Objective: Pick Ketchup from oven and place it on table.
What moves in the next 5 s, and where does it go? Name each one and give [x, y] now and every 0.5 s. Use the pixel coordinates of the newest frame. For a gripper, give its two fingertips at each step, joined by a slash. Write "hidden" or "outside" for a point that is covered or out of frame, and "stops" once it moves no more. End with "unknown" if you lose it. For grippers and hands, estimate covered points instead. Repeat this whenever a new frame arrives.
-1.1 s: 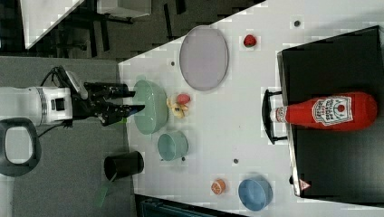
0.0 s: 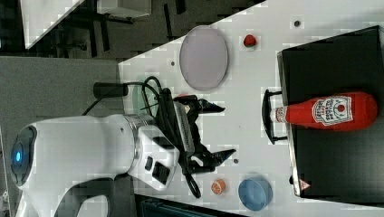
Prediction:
red ketchup bottle: [332, 111] [332, 111] [332, 111] [315, 107] [277, 99] [239, 92] [222, 101] [206, 111] [212, 116] [223, 119] [226, 120]
black robot gripper: [225, 109]/[236, 150] [271, 87]/[284, 130] [324, 99]/[326, 144] [318, 98]/[314, 134] [279, 86]/[276, 120] [240, 75]/[239, 106] [222, 88]/[224, 111] [203, 100]/[209, 116] [208, 106]/[215, 120] [209, 106]/[218, 120] [173, 93]/[185, 111]

